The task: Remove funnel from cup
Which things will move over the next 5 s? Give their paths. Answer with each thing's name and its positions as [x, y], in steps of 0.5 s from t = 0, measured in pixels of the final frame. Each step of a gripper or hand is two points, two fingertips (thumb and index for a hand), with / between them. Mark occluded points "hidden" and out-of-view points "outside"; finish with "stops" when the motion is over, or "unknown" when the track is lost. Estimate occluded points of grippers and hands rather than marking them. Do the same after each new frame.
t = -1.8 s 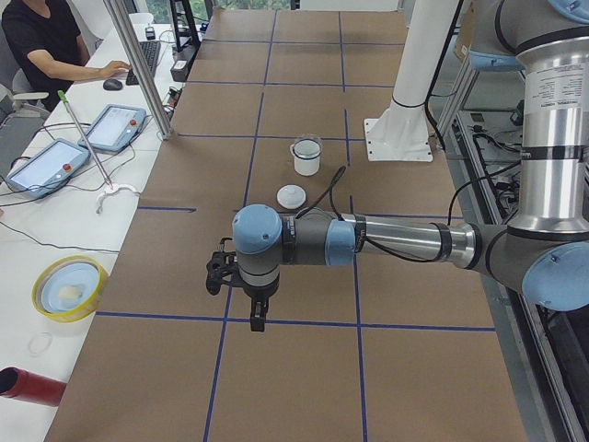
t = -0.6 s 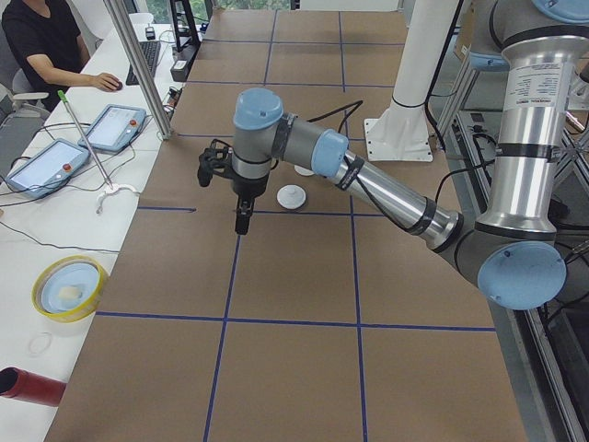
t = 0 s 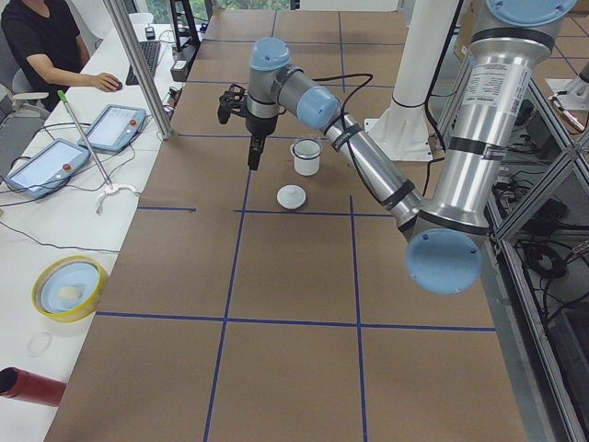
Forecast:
clear glass funnel: [307, 146] [307, 146] [307, 146] [307, 146] [306, 144] [305, 140] [303, 135] [280, 128] [252, 119] [238, 134] [227, 153]
human hand on the left: [117, 81]/[122, 85] [117, 81]/[122, 84] [117, 80]/[122, 84] [117, 80]/[122, 84] [124, 73]/[129, 76] [134, 61]/[141, 64] [145, 48]/[152, 51] [133, 58]/[140, 61] [116, 74]/[123, 77] [114, 77]/[120, 81] [115, 78]/[121, 82]
robot's left gripper: [253, 169]/[260, 146] [272, 147]/[277, 129] [296, 136]/[299, 120] [307, 141]/[310, 127] [307, 146]/[309, 134] [308, 140]/[308, 140] [306, 130]/[306, 130] [288, 114]/[288, 113] [252, 108]/[252, 107] [217, 121]/[217, 120] [204, 144]/[204, 143]

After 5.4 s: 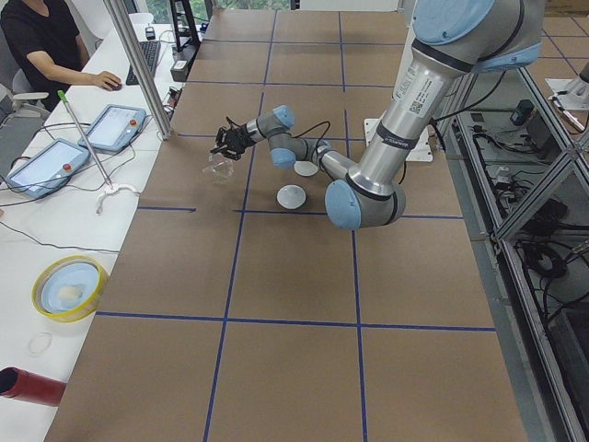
human hand on the left: [116, 79]/[121, 83] [116, 79]/[121, 83] [116, 79]/[121, 83] [113, 78]/[118, 82] [107, 76]/[112, 79] [104, 75]/[109, 78] outside outside outside outside outside
robot's left gripper: [213, 154]/[213, 153] [218, 160]/[218, 159] [222, 166]/[216, 154] [228, 164]/[220, 143] [248, 171]/[243, 152] [261, 180]/[260, 162] [270, 198]/[269, 179] [288, 200]/[287, 182] [292, 200]/[292, 185] stops

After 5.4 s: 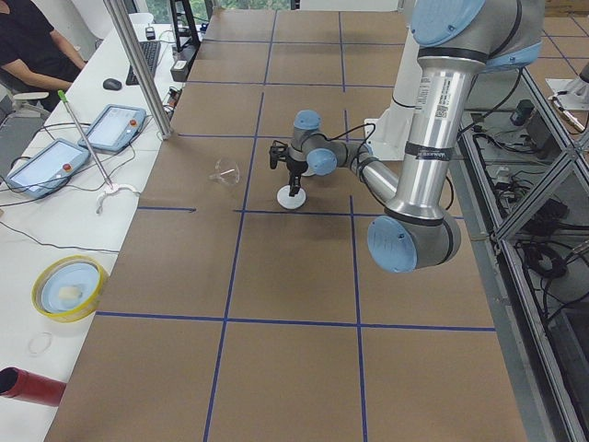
round white lid: [291, 196] [291, 196] [290, 195] [289, 195] [291, 181] [294, 159] [297, 145] [300, 145] [303, 145] stops
robot's left gripper: [292, 196]/[292, 186] [291, 197]/[291, 187] [290, 196]/[290, 187] [290, 195]/[290, 189] [282, 184]/[281, 177] [285, 153]/[284, 147] [302, 140]/[300, 134] [304, 142]/[301, 136] stops

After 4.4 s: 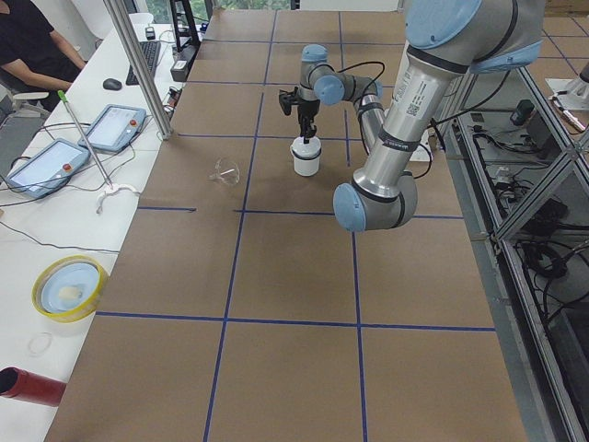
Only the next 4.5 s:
robot's left gripper: [306, 144]/[304, 138] [306, 144]/[304, 139] [307, 146]/[302, 136] [307, 144]/[301, 129] [280, 137]/[279, 120] [228, 167]/[235, 150] [194, 233]/[209, 212] [220, 303]/[234, 274] [255, 341]/[263, 307] [263, 346]/[269, 311]

